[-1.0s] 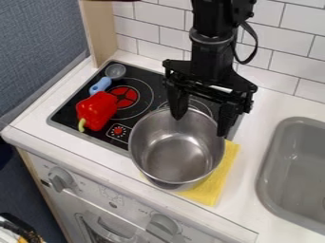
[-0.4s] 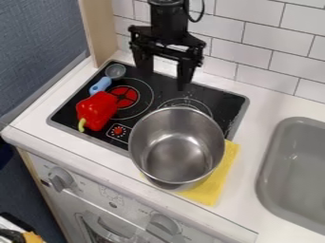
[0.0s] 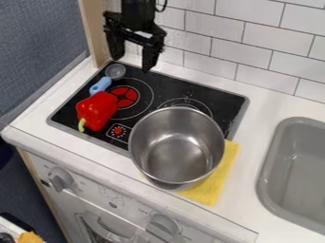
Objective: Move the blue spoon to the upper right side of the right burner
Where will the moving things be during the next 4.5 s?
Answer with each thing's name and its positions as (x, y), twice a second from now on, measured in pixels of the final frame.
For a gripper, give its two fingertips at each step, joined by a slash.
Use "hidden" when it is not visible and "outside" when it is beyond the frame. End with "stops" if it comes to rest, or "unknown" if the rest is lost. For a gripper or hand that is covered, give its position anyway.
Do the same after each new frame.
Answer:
blue-handled spoon: (108, 79) (108, 79) (108, 79) (108, 79) (108, 80) (141, 66) (201, 89) (210, 96) (219, 102) (228, 109)
black robot gripper: (116, 59)/(146, 71) (95, 69)/(124, 79) (80, 83)/(109, 91) (89, 88)/(112, 94) (96, 91)/(110, 93) (129, 78)/(145, 80) (186, 105)/(207, 108) (193, 109)/(218, 115) (199, 113)/(230, 121) (206, 117)/(241, 128)

